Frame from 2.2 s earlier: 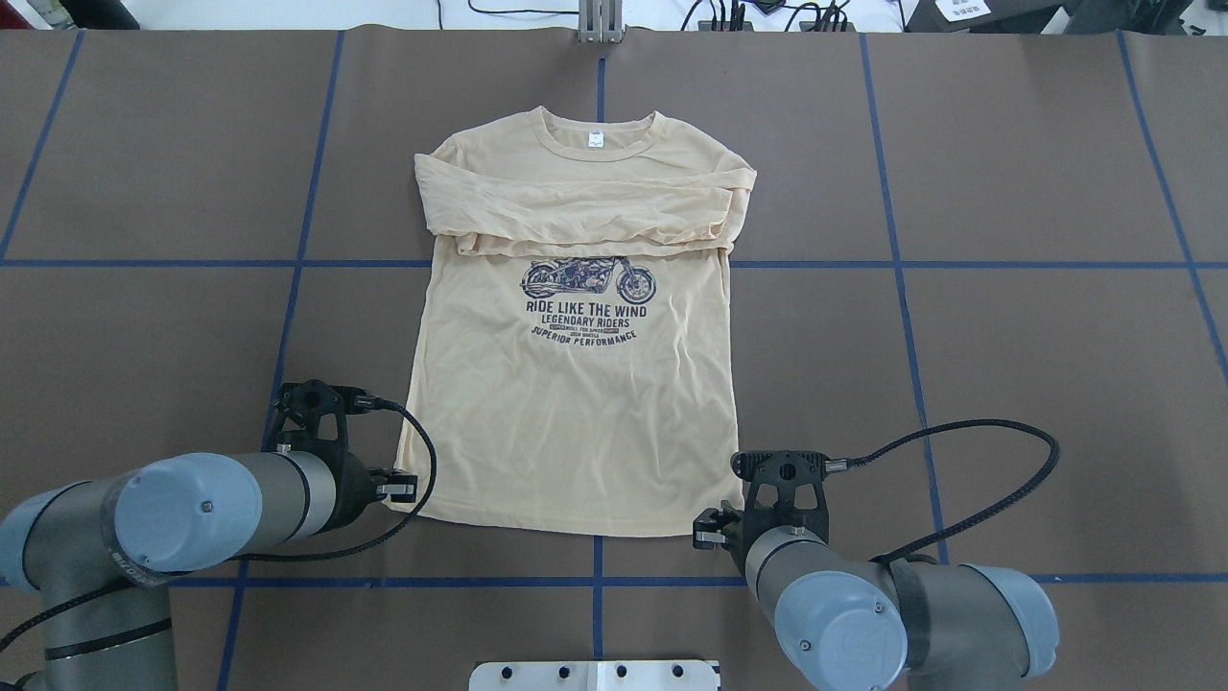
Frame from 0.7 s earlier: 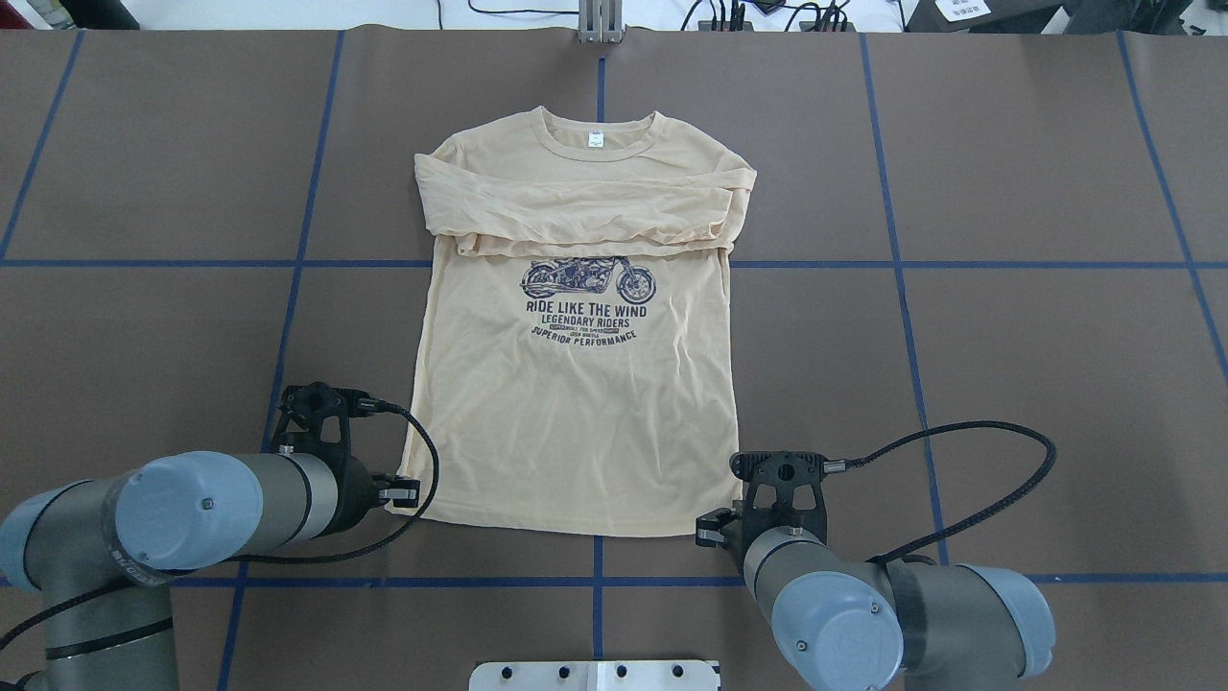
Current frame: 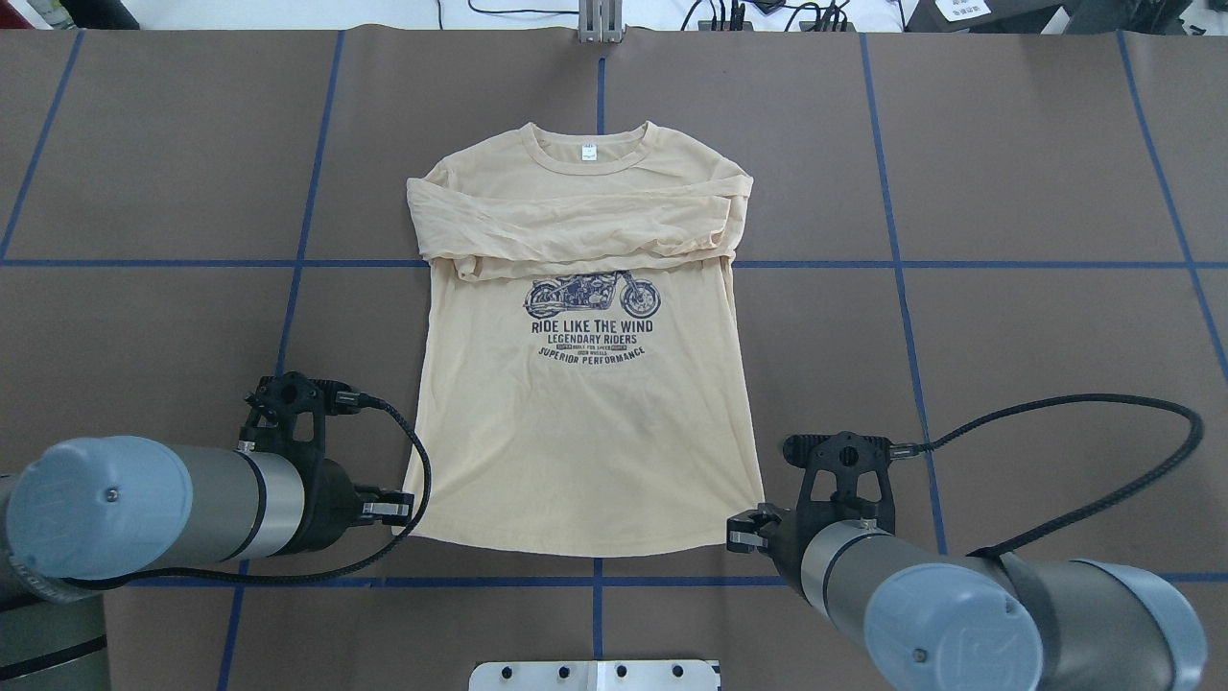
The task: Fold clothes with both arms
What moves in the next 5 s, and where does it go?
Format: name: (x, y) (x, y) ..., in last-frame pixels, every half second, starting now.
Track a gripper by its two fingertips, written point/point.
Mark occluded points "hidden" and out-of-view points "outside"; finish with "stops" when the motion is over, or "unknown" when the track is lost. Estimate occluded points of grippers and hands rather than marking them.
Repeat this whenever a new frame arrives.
cream printed long-sleeve shirt: (585, 347) (584, 360) (584, 374) (584, 362) (584, 336) (585, 311) stops
robot's left gripper: (402, 502)/(402, 502) (358, 562)/(359, 563) (382, 519)/(382, 519) (386, 364)/(386, 364) (382, 250)/(383, 250) (396, 199)/(396, 199) (415, 180)/(415, 180) (420, 200)/(420, 200) (409, 200)/(432, 202) (388, 194)/(456, 203) (375, 225)/(443, 235)
robot's right gripper: (763, 516)/(763, 516) (783, 594)/(783, 594) (775, 521)/(776, 521) (784, 375)/(784, 375) (787, 271)/(787, 271) (790, 209)/(791, 209) (761, 188)/(761, 188) (752, 193)/(753, 193) (742, 190)/(759, 193) (712, 176)/(776, 184) (734, 184)/(807, 189)

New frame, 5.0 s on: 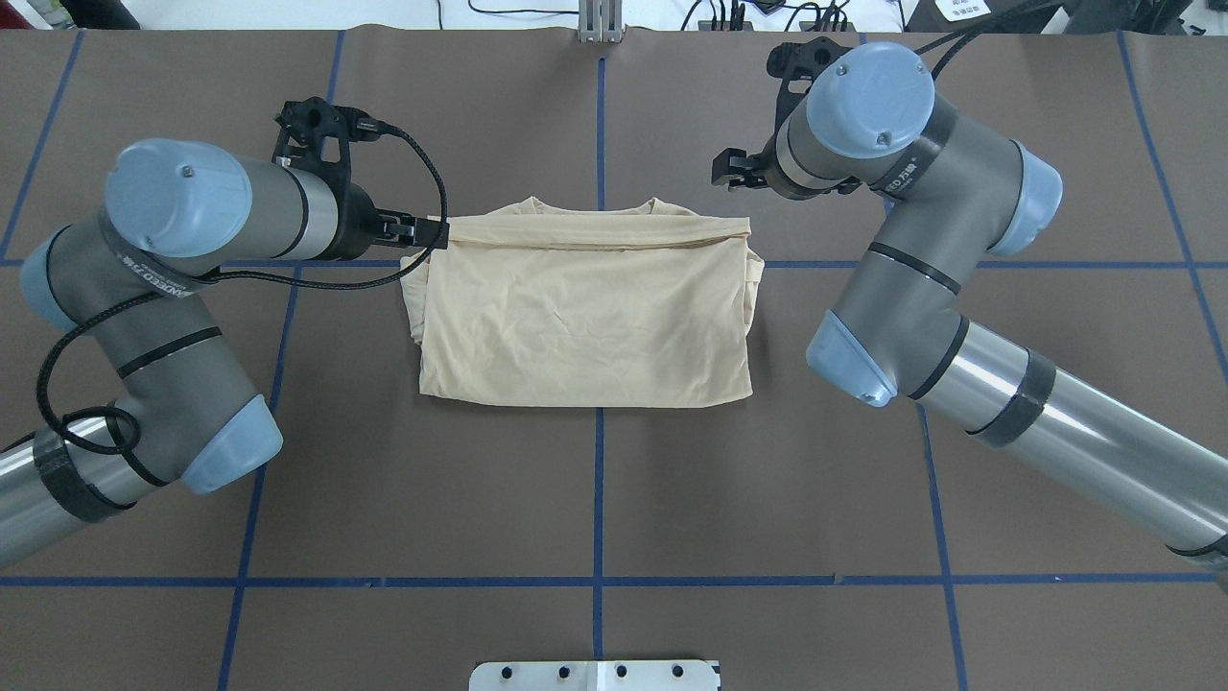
cream printed long-sleeve shirt: (585, 305) (585, 305) (585, 305) (585, 305) (585, 305) (585, 305) (585, 305) (585, 305) (585, 305) (575, 299) (553, 284)
robot's left gripper: (375, 225)/(443, 235) (375, 237)/(444, 248) (372, 239)/(441, 250) (368, 243)/(437, 254) (373, 300)/(440, 313) (396, 361)/(458, 369) (416, 379)/(458, 385) (413, 385)/(454, 392) (437, 389)/(448, 390) (437, 377)/(438, 377) (374, 281)/(375, 281)
robot's right gripper: (734, 184)/(807, 189) (746, 191)/(819, 194) (746, 191)/(819, 194) (747, 191)/(821, 193) (752, 192)/(826, 195) (760, 195)/(835, 198) stops

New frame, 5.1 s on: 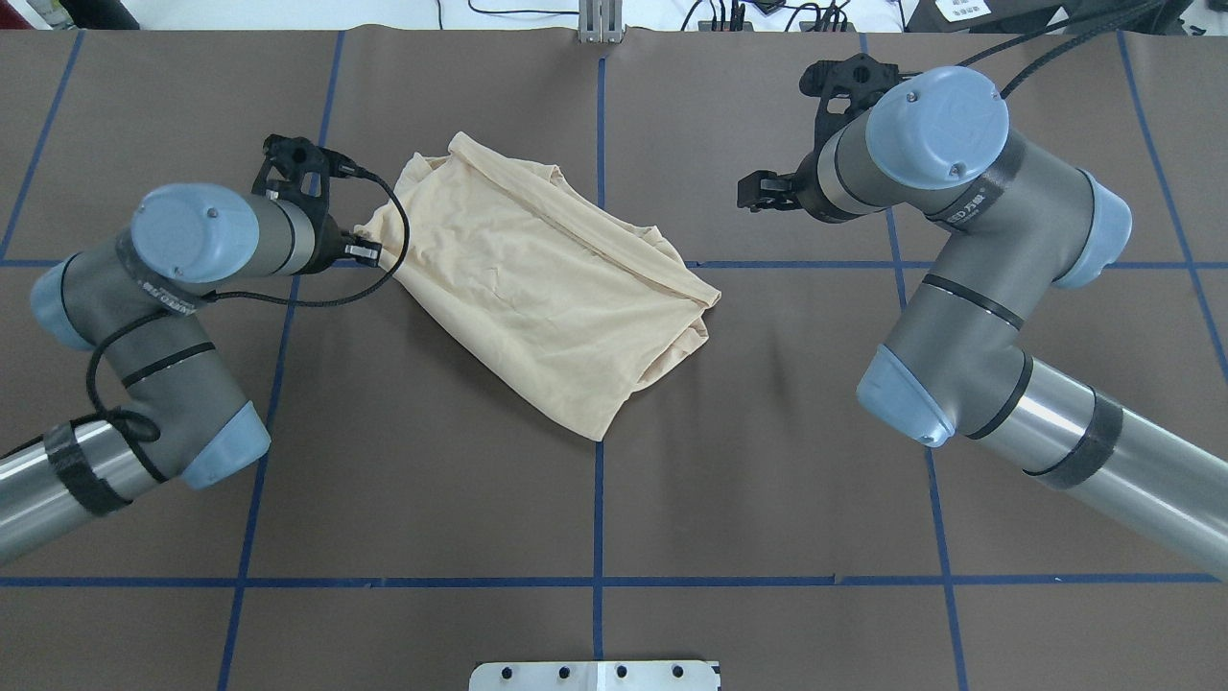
cream printed long-sleeve shirt: (547, 280) (507, 247) (491, 224) stops
robot's left gripper: (361, 245)/(361, 246) (365, 136)/(365, 136) (387, 84)/(387, 84) (321, 79)/(361, 94) (283, 88)/(346, 112) stops
robot's right gripper: (756, 204)/(830, 206) (752, 207)/(826, 209) (744, 215)/(818, 216) (719, 211)/(792, 214) (632, 195)/(702, 209) (578, 222)/(639, 235) (580, 247)/(620, 255) (582, 250)/(620, 257) (579, 248)/(611, 254) (587, 252)/(611, 255) (597, 252)/(598, 252)

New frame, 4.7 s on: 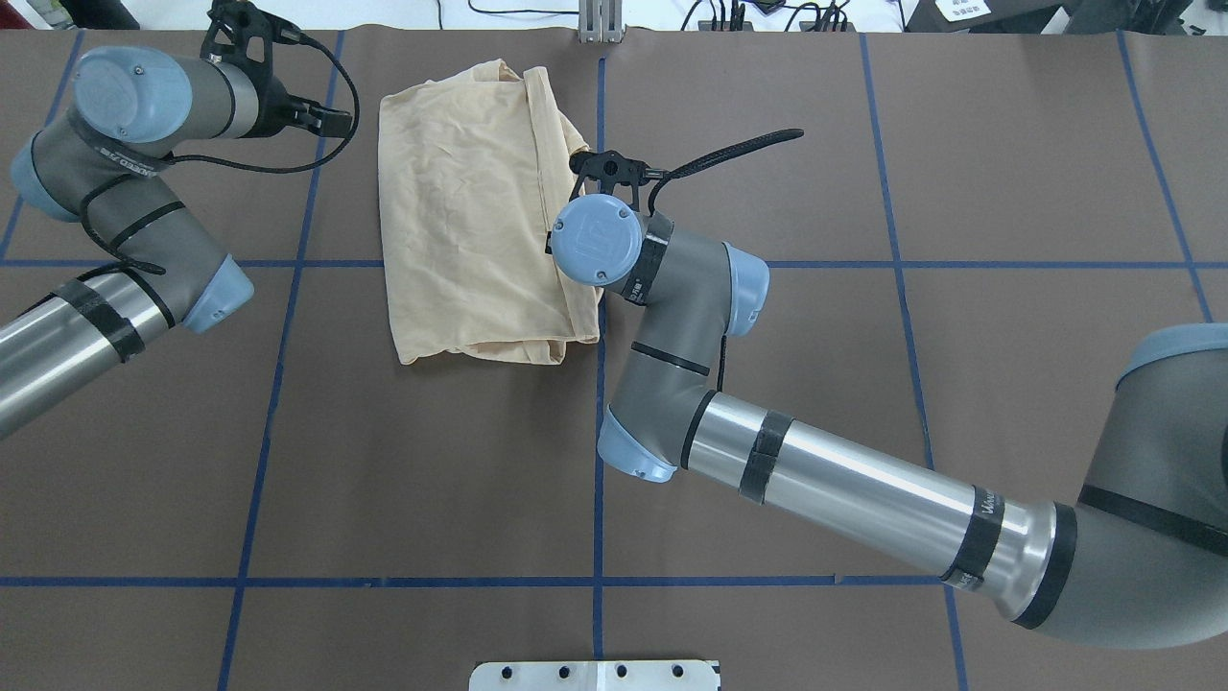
cream printed long-sleeve shirt: (487, 219) (492, 222) (536, 251) (579, 279) (589, 286) stops
robot's right gripper: (596, 253)/(603, 254) (601, 254)/(603, 254) (667, 284)/(668, 285) (696, 335)/(698, 335) (683, 325)/(711, 327) (623, 296)/(692, 297) (646, 309)/(710, 303) (637, 307)/(700, 300) (649, 310)/(711, 298) (653, 302)/(715, 288) (658, 301)/(720, 287)

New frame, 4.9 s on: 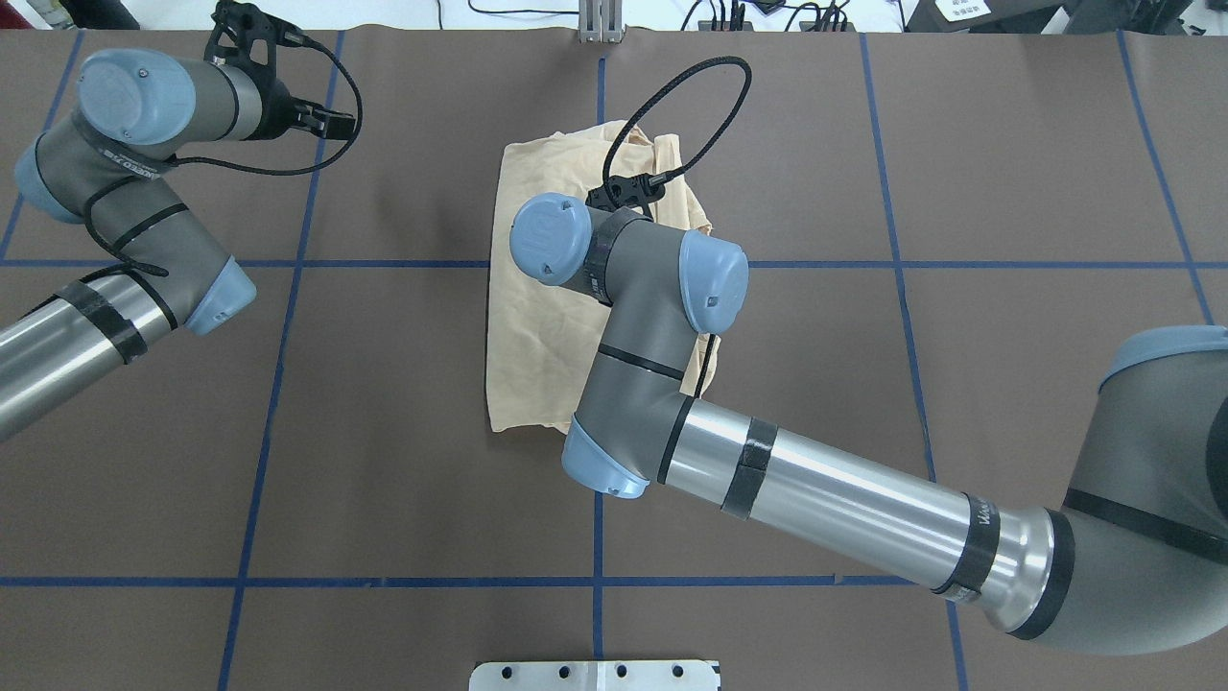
robot's right gripper: (656, 301)/(718, 286) (660, 303)/(722, 289) (658, 304)/(720, 290) (659, 310)/(721, 296) (666, 316)/(728, 301) (691, 312)/(752, 295) (738, 309)/(801, 289) (781, 312)/(846, 291) (733, 283)/(803, 263) (664, 225)/(730, 207) (685, 214)/(748, 192)

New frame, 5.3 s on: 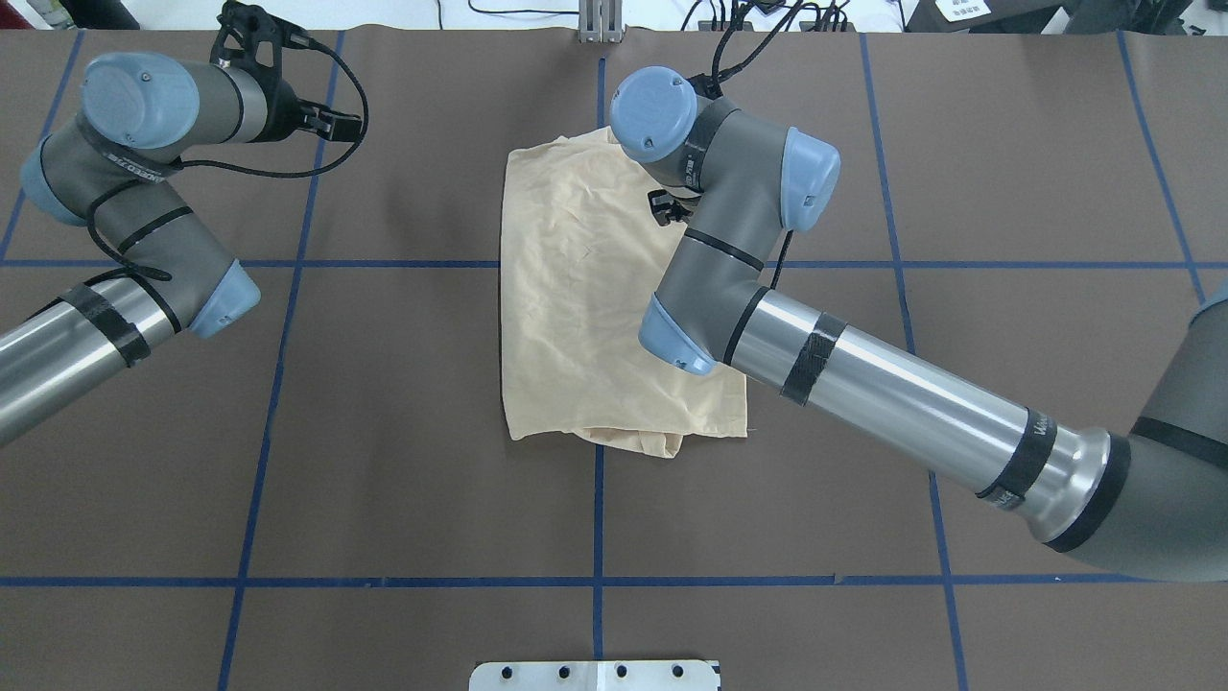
robot's left gripper: (295, 98)/(356, 123) (297, 95)/(359, 120) (299, 93)/(360, 119) (300, 92)/(362, 118) (308, 92)/(369, 118) (339, 114)/(406, 129) (416, 278)/(489, 280) (449, 395)/(520, 393) (451, 414)/(518, 411) (483, 420)/(529, 418) (494, 421)/(535, 419)
robot's right gripper: (694, 219)/(757, 197) (699, 228)/(762, 207) (702, 238)/(764, 217) (734, 221)/(796, 198) (774, 189)/(839, 166) (740, 179)/(811, 165) (739, 266)/(816, 259) (739, 341)/(818, 337) (745, 355)/(822, 351) stops

